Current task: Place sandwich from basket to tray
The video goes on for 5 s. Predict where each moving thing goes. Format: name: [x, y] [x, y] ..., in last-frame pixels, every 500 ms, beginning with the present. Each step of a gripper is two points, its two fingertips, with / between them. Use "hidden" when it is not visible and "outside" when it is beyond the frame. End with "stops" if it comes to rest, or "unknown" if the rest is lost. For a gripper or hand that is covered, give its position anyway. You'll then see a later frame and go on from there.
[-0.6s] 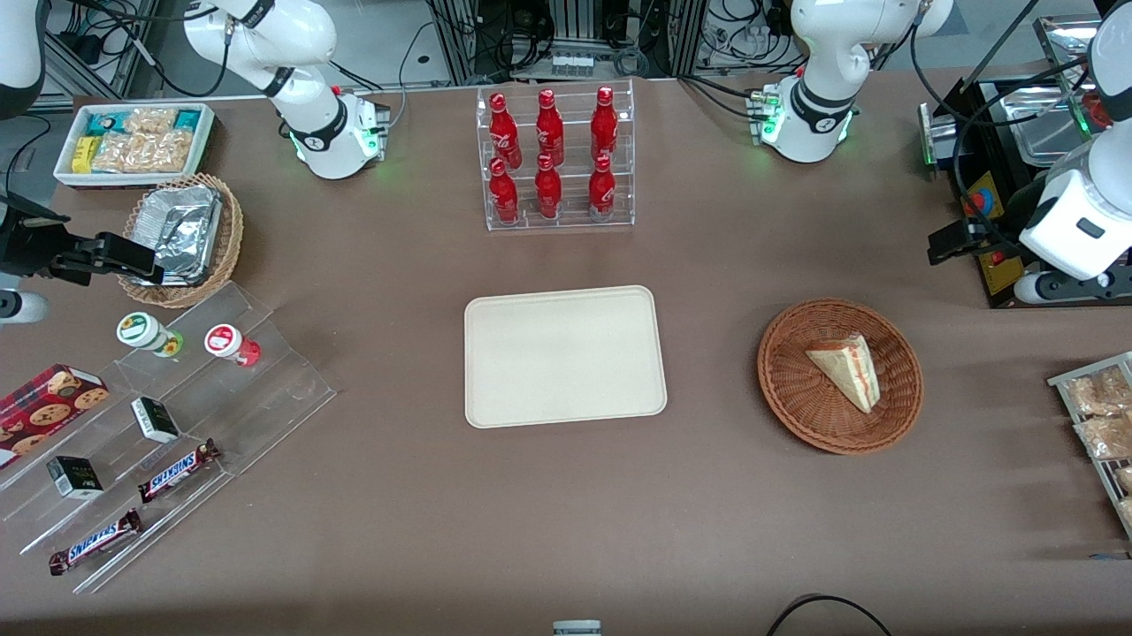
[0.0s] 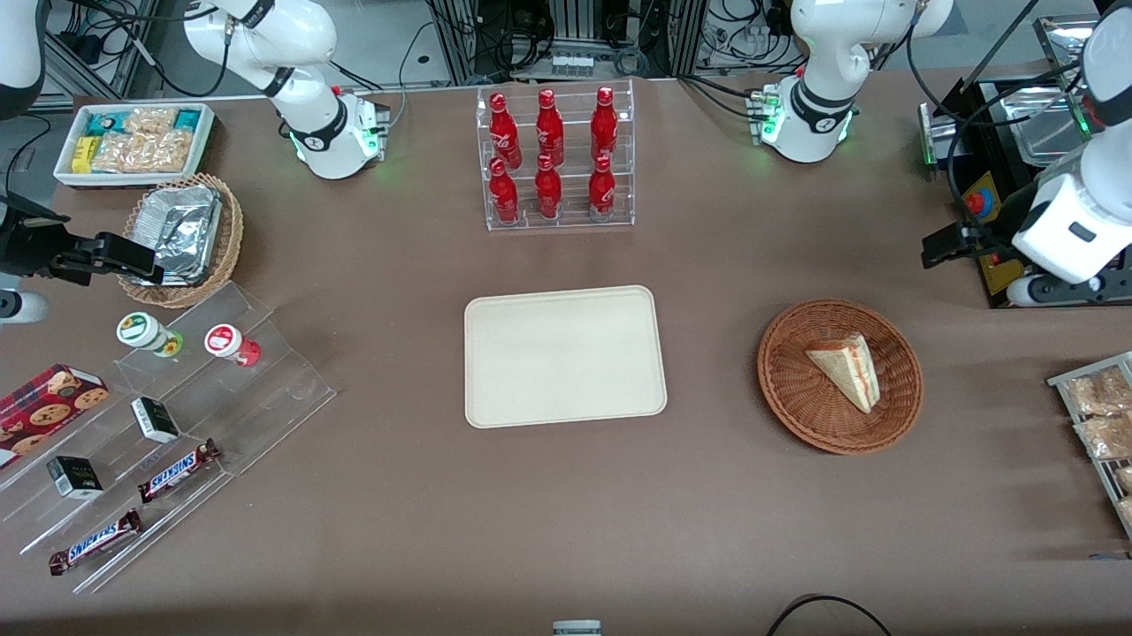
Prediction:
triangular sandwich: [849, 369] [849, 369] [849, 369] [849, 369] [849, 369] [849, 369] [849, 369] [849, 369] [847, 369] [763, 361] [680, 353]
gripper: [926, 263]/[995, 256] [893, 309]/[955, 304] [871, 336]/[927, 329] [857, 350]/[907, 336] [850, 363]/[889, 335] [843, 362]/[878, 332] [835, 366]/[868, 337] [837, 365]/[858, 347] [845, 357]/[854, 350] [772, 347]/[780, 344] [670, 321]/[678, 320]

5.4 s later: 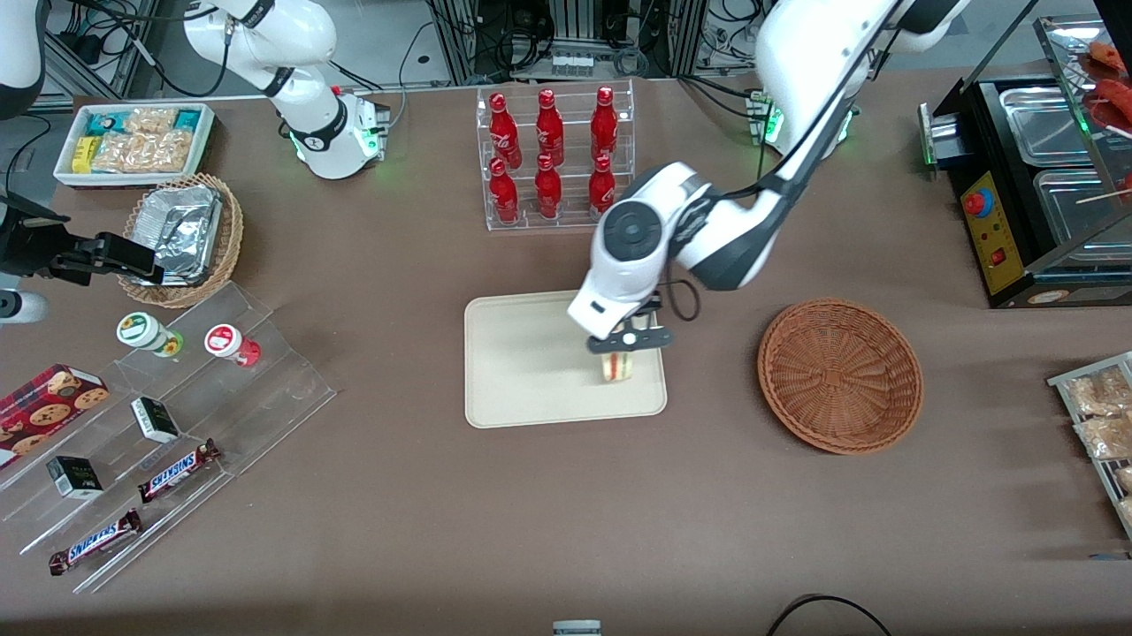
triangular sandwich: [615, 346] [582, 345] [573, 347] [575, 352] stops
gripper: [613, 320]/[621, 319] [569, 320]/[577, 319] [570, 328]/[577, 326] [570, 332]/[578, 331] [571, 340]/[578, 338] [554, 345]/[589, 337] [558, 341]/[611, 330] [628, 356]/[686, 342] [706, 362]/[767, 353] [799, 349]/[864, 348] [864, 304]/[931, 310]

